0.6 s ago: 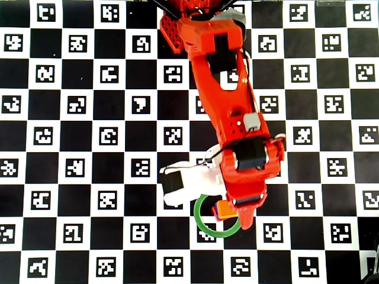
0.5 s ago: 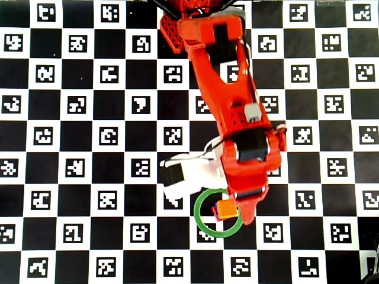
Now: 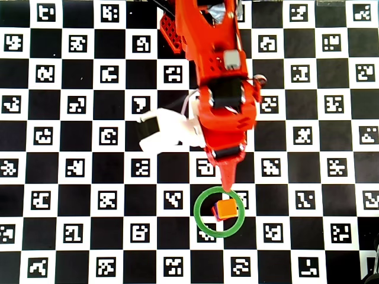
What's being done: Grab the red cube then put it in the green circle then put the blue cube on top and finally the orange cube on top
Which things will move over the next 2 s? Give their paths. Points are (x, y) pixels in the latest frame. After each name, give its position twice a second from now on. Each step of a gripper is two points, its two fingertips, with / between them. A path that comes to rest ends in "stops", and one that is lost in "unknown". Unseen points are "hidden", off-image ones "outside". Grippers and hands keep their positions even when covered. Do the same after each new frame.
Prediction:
red robot gripper: (227, 190)/(214, 163) (194, 137)/(186, 125) (189, 114)/(184, 111) (190, 110)/(185, 109) (190, 106)/(185, 105)

